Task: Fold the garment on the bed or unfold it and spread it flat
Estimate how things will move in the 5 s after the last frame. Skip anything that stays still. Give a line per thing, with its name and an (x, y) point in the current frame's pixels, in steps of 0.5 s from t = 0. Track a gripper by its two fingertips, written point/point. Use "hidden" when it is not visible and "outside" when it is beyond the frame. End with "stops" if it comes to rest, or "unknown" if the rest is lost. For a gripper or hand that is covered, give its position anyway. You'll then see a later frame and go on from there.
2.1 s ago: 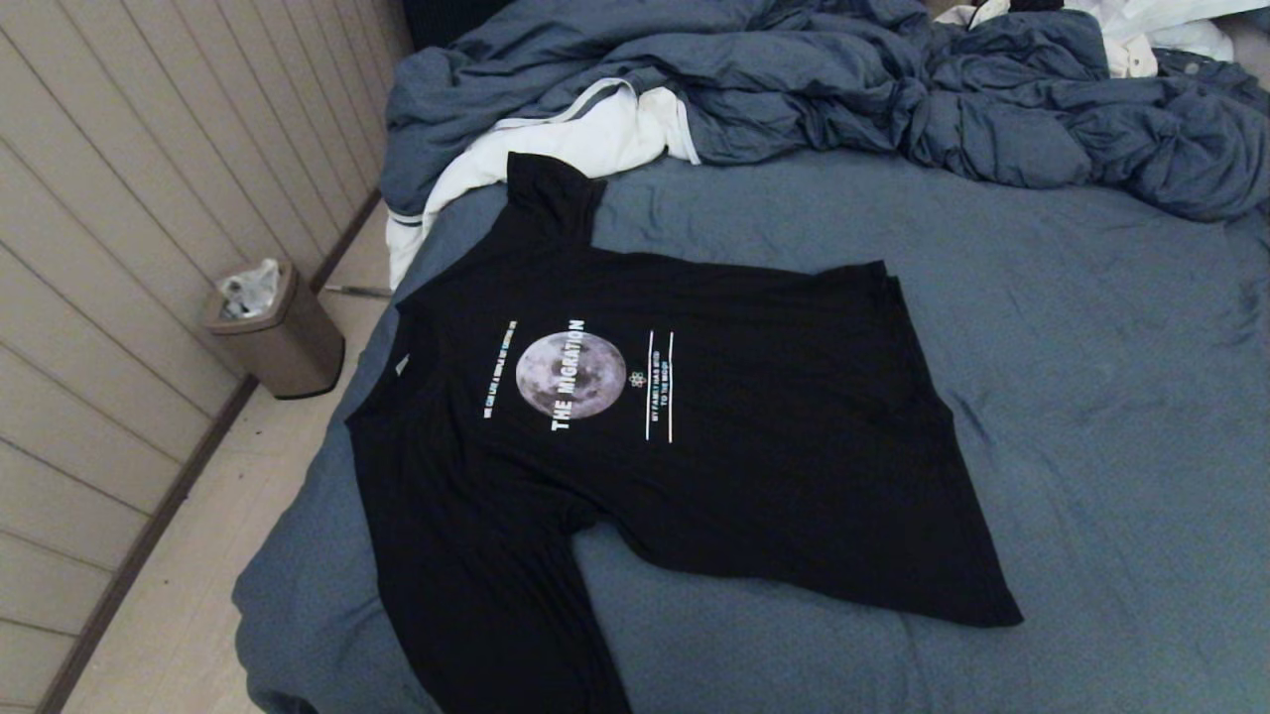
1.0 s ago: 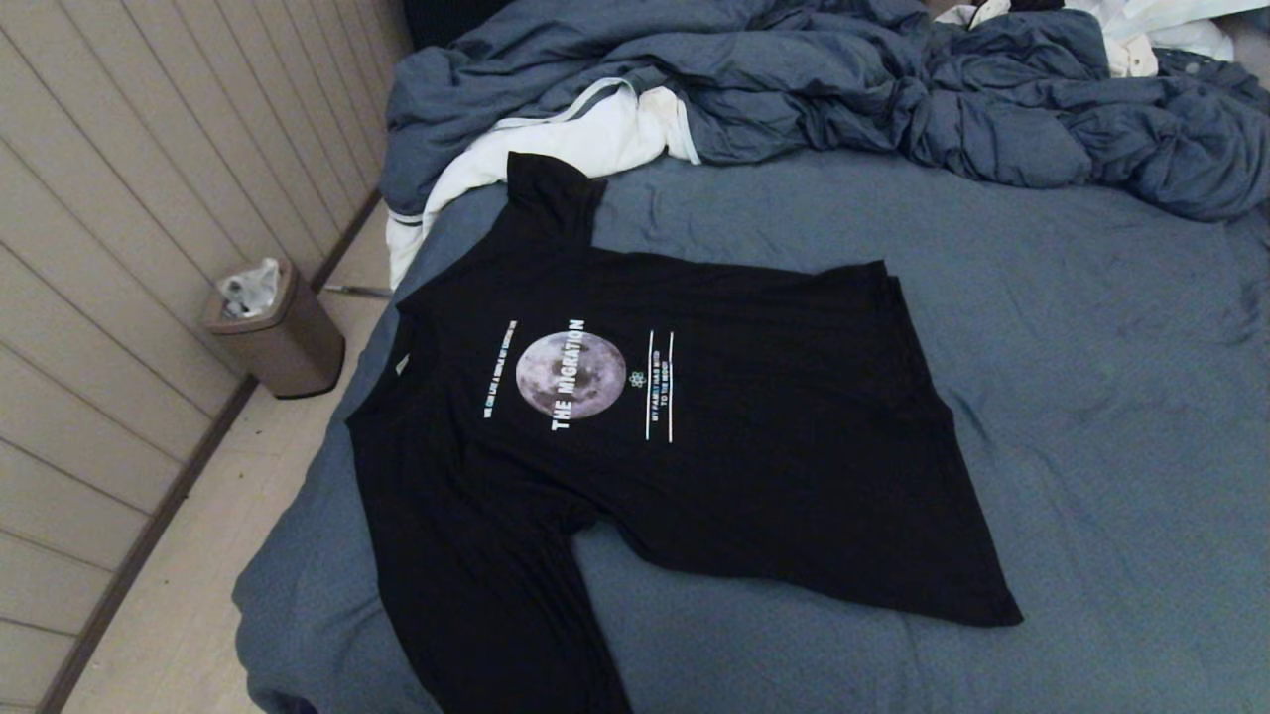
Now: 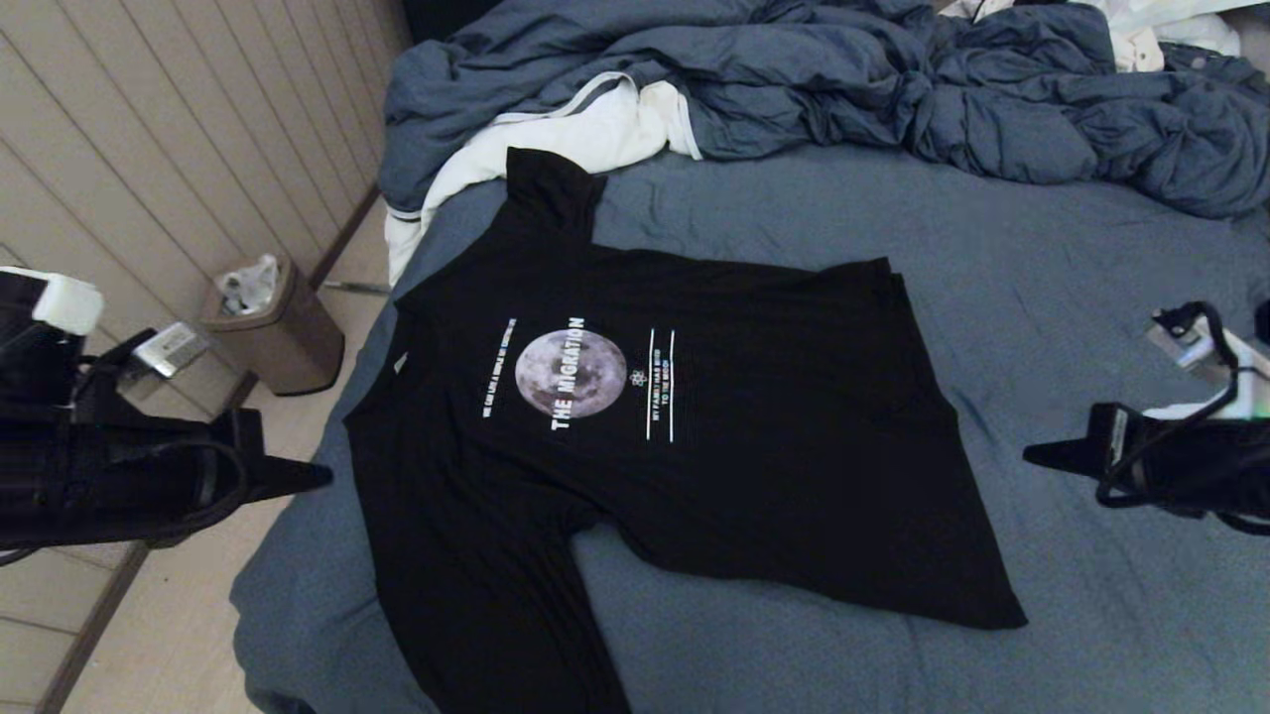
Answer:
robot's left gripper: (328, 472)/(330, 471) (380, 470)/(381, 469) (343, 443)/(346, 439) (339, 501)/(377, 461) (362, 531)/(414, 479) (398, 535)/(453, 480) (420, 523)/(445, 498) (431, 510)/(432, 509) stops
robot's right gripper: (1035, 452)/(1038, 453) (1042, 457)/(1045, 458) (1094, 395)/(1097, 397) (1082, 397)/(1085, 399) (1065, 398)/(1068, 400) (1055, 400)/(1058, 402) (1054, 401)/(1057, 403) (1054, 430)/(1057, 432) (1027, 466)/(1064, 490) (977, 505)/(1040, 548) (961, 523)/(1032, 569)

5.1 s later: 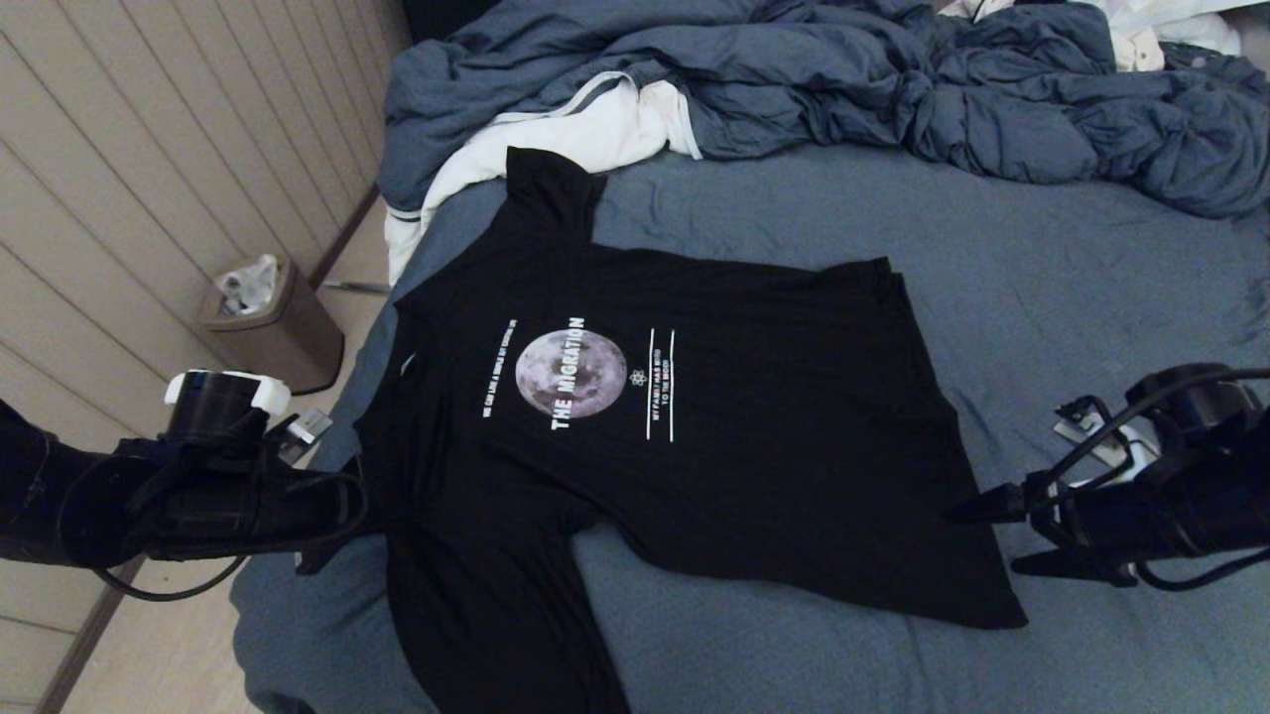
black T-shirt with moon print: (653, 440) (653, 440) (653, 440) (653, 440) (653, 440) (653, 441) (653, 443) (658, 454) (662, 468) (669, 484) (677, 500)
robot's left gripper: (426, 513)/(428, 512) (427, 513)/(428, 512) (428, 515)/(429, 514) (428, 516)/(429, 515) (428, 517)/(429, 516) (428, 517)/(430, 516) (427, 538)/(428, 537) (414, 565)/(415, 564) (401, 594)/(402, 593) (384, 641)/(385, 640) (361, 681)/(363, 680)
robot's right gripper: (953, 520)/(1023, 565) (937, 537)/(1006, 584) (944, 549)/(994, 583) (941, 551)/(1003, 593) (943, 561)/(999, 596) (966, 578)/(968, 579) (975, 597)/(977, 598) (1010, 621)/(1012, 623) (1036, 629)/(1038, 631) (1049, 656)/(1052, 657) (1084, 676)/(1086, 677)

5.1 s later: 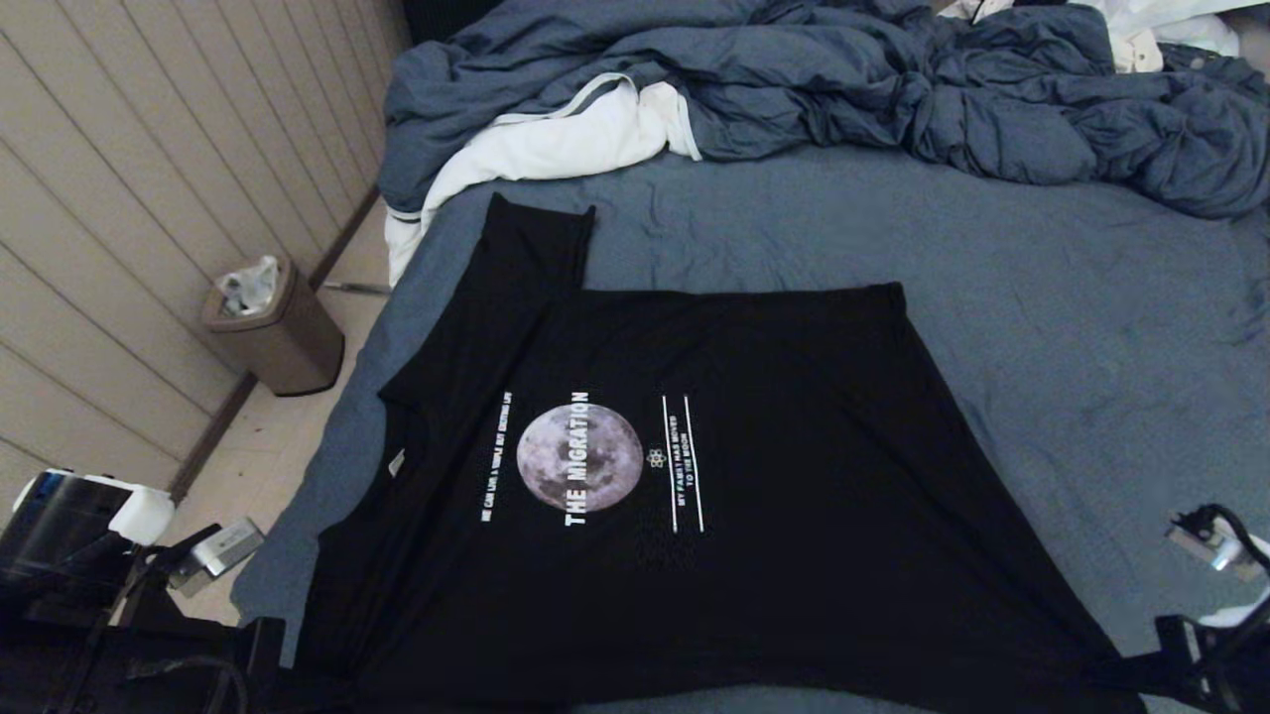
black T-shirt with moon print: (679, 504) (667, 490) (649, 470) (632, 449) (629, 440) stops
robot's left gripper: (357, 690)/(359, 689) (359, 638)/(361, 637) (371, 525)/(372, 524) (386, 459)/(387, 458) (394, 424)/(395, 423) (409, 412)/(410, 411) (400, 421)/(425, 397) (339, 411)/(383, 364) (308, 436)/(363, 377) (294, 485)/(358, 426) (279, 527)/(348, 464)
robot's right gripper: (1101, 682)/(1104, 682) (1109, 636)/(1112, 636) (1050, 521)/(1052, 522) (1005, 462)/(1007, 463) (982, 443)/(984, 445) (975, 433)/(977, 434) (974, 433)/(976, 434) (964, 427)/(987, 441) (964, 406)/(1013, 435) (998, 411)/(1062, 448) (1011, 438)/(1082, 481)

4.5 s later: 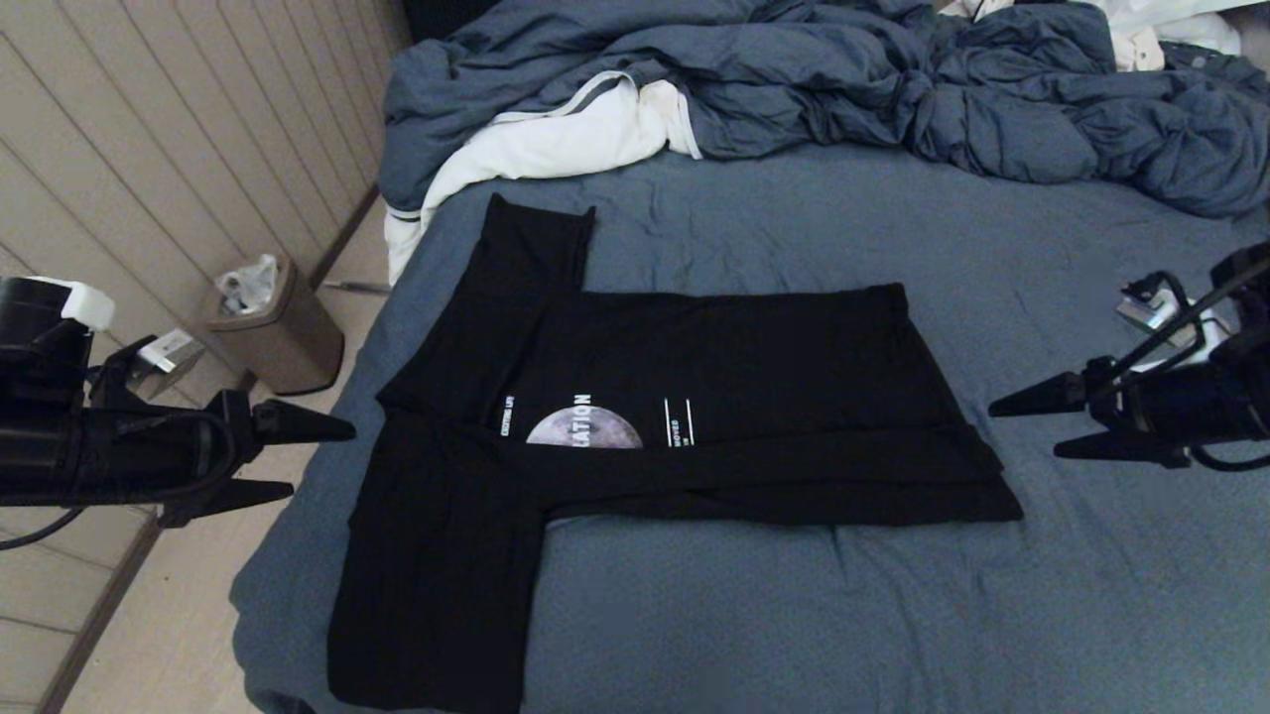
robot's left gripper: (293, 488)/(357, 428) (278, 529)/(347, 466) (268, 536)/(338, 471) (275, 526)/(319, 485) (295, 512)/(297, 510) (312, 592)/(314, 590) (295, 610)/(312, 595) (313, 636)/(364, 593) (344, 645)/(408, 598) (373, 630)/(394, 615) (377, 597)/(378, 596)
robot's right gripper: (1000, 412)/(1064, 450) (1012, 440)/(1084, 483) (1019, 459)/(1094, 501) (1037, 480)/(1093, 508) (1064, 497)/(1067, 498) (1060, 492)/(1062, 493) (1062, 481)/(1064, 482) (1055, 479)/(1057, 480) stops

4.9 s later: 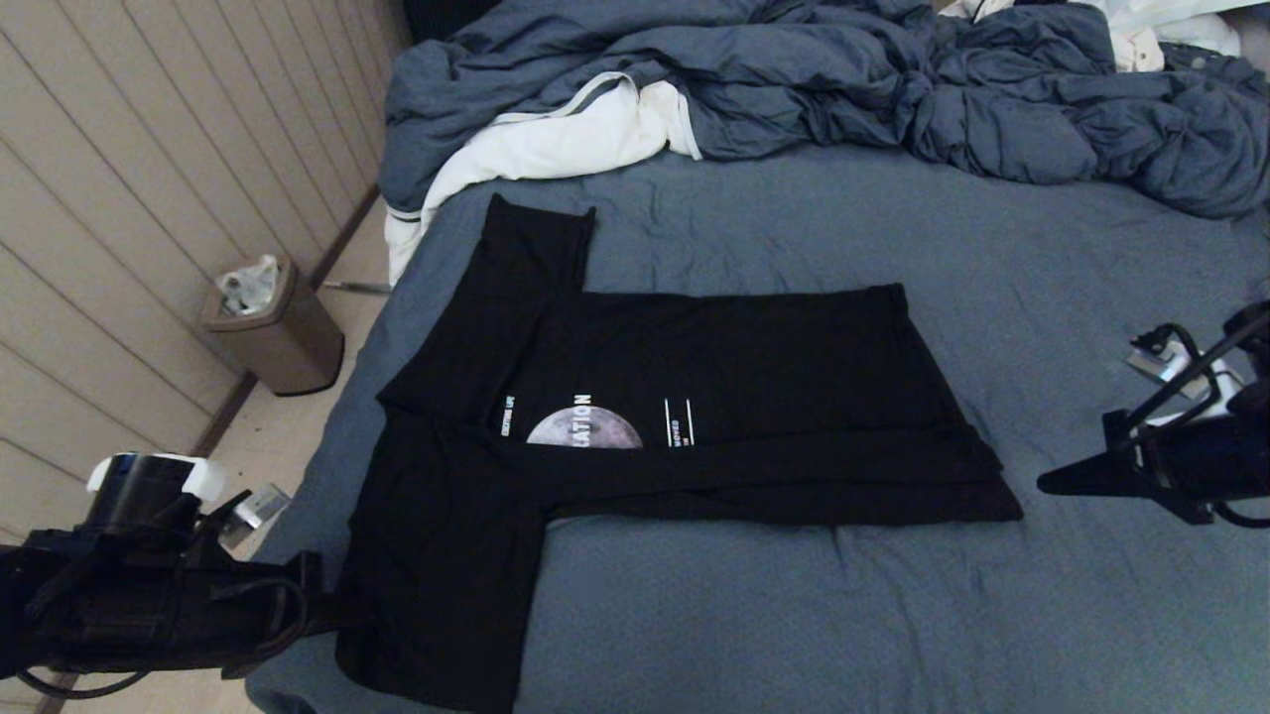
black T-shirt with moon print: (629, 434) (650, 406) (659, 397) stops
robot's left gripper: (378, 608)/(379, 607) (377, 450)/(378, 448) (400, 321)/(401, 320) (439, 308)/(440, 306) (451, 280)/(451, 278) (459, 283)/(460, 282) (474, 300)/(475, 298) (471, 306)/(481, 288) (449, 291)/(474, 241) (488, 309)/(523, 255) (529, 336)/(530, 335)
robot's right gripper: (1049, 485)/(1051, 486) (1049, 483)/(1051, 484) (1037, 474)/(1039, 475) (1020, 462)/(1022, 463) (1003, 451)/(1005, 452) (1001, 431)/(1003, 432) (985, 387)/(987, 387) (965, 338)/(966, 339) (955, 334)/(957, 334) stops

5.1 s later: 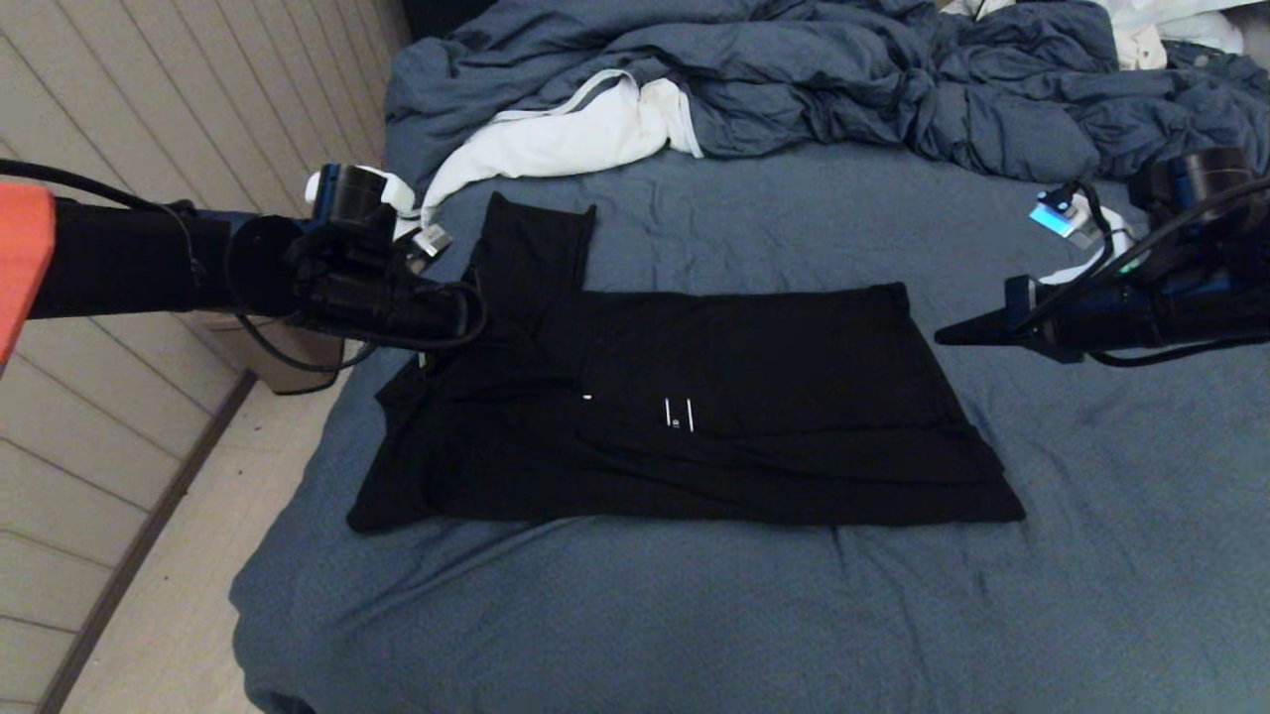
robot's left gripper: (532, 340)/(534, 339) (548, 371)/(550, 370) (540, 384)/(541, 383) (523, 334)/(524, 333) (529, 310)/(531, 309) (568, 336)/(569, 336) (540, 309)/(541, 308) (498, 260)/(499, 259) (506, 330)/(508, 329) (570, 368)/(572, 367) (580, 379)/(582, 378)
robot's right gripper: (948, 338)/(950, 338) (945, 341)/(946, 341) (936, 345)/(938, 346) (925, 352)/(926, 353) (920, 354)/(922, 355) (921, 353)/(923, 353) (922, 353)/(923, 353) (922, 353)/(923, 353) (907, 376)/(908, 376) (913, 442)/(915, 442) (900, 476)/(902, 475)

